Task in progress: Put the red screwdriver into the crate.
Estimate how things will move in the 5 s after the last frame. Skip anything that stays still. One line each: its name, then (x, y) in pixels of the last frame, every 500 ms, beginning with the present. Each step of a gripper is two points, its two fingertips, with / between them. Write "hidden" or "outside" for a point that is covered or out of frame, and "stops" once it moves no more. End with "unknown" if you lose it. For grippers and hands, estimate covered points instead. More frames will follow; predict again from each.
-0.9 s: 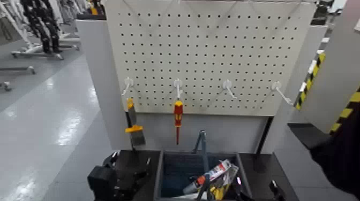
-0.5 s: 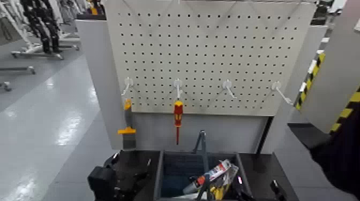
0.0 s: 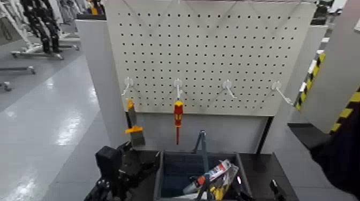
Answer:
red screwdriver: (178, 119) (178, 119) (178, 119) (178, 119) (178, 119) (178, 119) (178, 119) (179, 119) (178, 119) (175, 124) (173, 137)
robot's left gripper: (130, 146)/(159, 156) (139, 133)/(165, 144) (149, 123)/(173, 134) (157, 116)/(179, 129) (165, 111)/(186, 125) (172, 110)/(191, 123) (179, 111)/(187, 116) (181, 113)/(184, 114) (183, 113)/(186, 115) (181, 116)/(184, 118) (175, 131)/(179, 132)
robot's right gripper: (237, 182)/(271, 184) (236, 182)/(270, 183) (234, 181)/(268, 182) stops

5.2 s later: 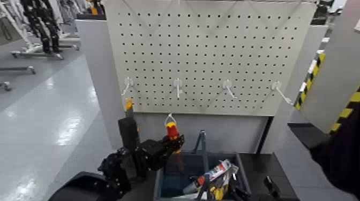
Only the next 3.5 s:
red screwdriver: (175, 143) (185, 163) (189, 171) (185, 177) (181, 182) stops
robot's left gripper: (179, 137)/(182, 138) (188, 154)/(191, 155) (193, 162)/(199, 163) (176, 149)/(194, 153) (150, 133)/(175, 141) (123, 142)/(152, 150) (112, 156)/(144, 163) (111, 159)/(144, 166)

